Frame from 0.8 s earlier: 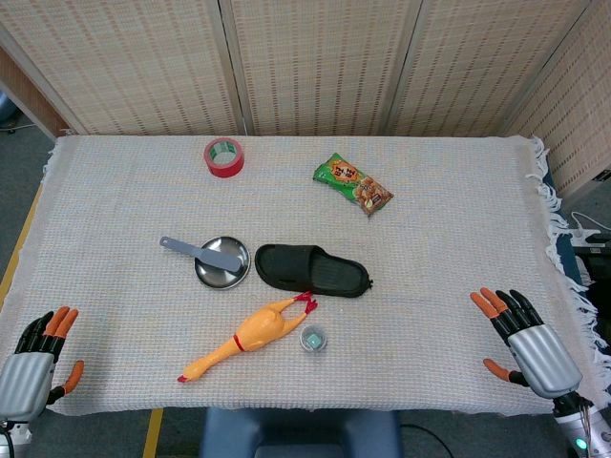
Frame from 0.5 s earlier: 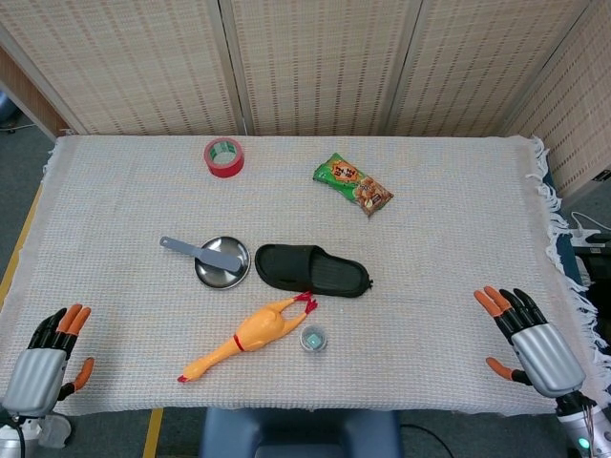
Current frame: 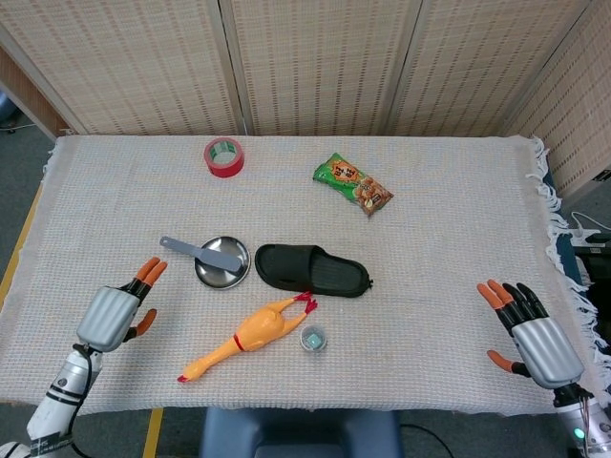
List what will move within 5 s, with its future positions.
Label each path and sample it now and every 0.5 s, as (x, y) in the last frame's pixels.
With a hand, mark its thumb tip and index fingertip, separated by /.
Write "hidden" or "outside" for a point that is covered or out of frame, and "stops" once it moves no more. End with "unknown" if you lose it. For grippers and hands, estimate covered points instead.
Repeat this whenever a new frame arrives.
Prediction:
grey shoe brush: (200, 254) (200, 254) (200, 254) (200, 254) (200, 255) (200, 255) (199, 254) (201, 248) (232, 249) (250, 247) (269, 255)
left robot hand: (154, 310)/(165, 263) (205, 287)/(227, 247) (218, 280)/(240, 242) (221, 280)/(239, 251) (219, 276)/(233, 252) (219, 274)/(230, 251) (219, 273)/(230, 250) (222, 266)/(233, 242) (251, 269)/(265, 244) (269, 267)/(284, 243) (287, 275)/(302, 252)
right robot hand: (489, 352)/(478, 285) (497, 344)/(491, 277) (499, 342)/(494, 274) (502, 342)/(497, 274) (501, 342)/(496, 275) (498, 344)/(493, 276) (467, 327)/(449, 275) (410, 309)/(379, 276) (386, 306)/(355, 277) stops

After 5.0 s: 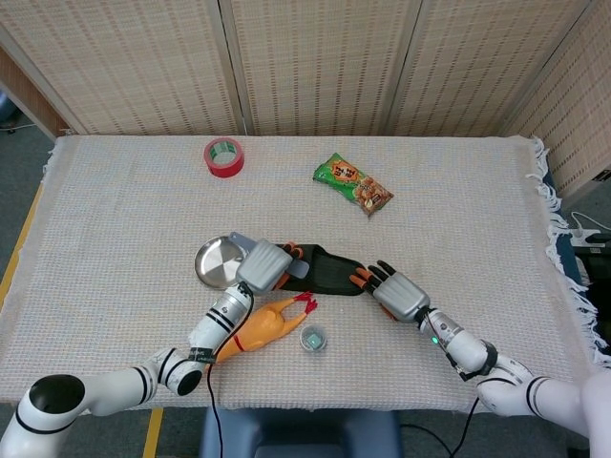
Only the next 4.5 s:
grey shoe brush: (269, 255) (264, 252) (265, 252) (264, 252) (258, 253) (216, 249) (198, 254) (199, 256) stops
left robot hand: (287, 275)/(302, 252) (282, 272)/(296, 250) (284, 273)/(298, 250) (283, 273)/(298, 250) (276, 271)/(289, 247) (239, 270)/(249, 246) (224, 273)/(233, 251) (220, 276)/(236, 245) (193, 286)/(211, 245) (102, 318)/(102, 269)
right robot hand: (381, 305)/(350, 278) (382, 305)/(351, 278) (383, 305)/(352, 279) (386, 305)/(355, 278) (387, 304)/(356, 278) (386, 306)/(353, 276) (390, 309)/(353, 267) (414, 311)/(382, 265) (448, 318)/(424, 266) (506, 341)/(503, 280)

